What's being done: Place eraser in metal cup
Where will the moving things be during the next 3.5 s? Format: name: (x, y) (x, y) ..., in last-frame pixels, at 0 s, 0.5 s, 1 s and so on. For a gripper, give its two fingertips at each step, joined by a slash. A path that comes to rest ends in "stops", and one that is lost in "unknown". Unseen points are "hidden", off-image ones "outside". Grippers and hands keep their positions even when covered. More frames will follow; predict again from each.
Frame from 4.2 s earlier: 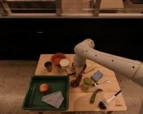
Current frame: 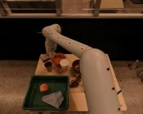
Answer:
whiteboard eraser: (46, 58) (46, 59) (46, 61) (46, 62) (46, 64) (46, 65) stops
robot's right gripper: (47, 56)/(47, 55) (46, 57)/(46, 56) (47, 58)/(46, 58) (46, 60)/(46, 60) (46, 61)/(46, 61) (46, 63)/(44, 62) (49, 64)/(41, 60) (51, 65)/(39, 59)

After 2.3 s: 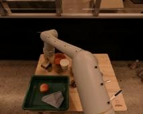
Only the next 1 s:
robot's right gripper: (46, 62)/(45, 62) (48, 64)/(42, 61) (51, 65)/(39, 59)

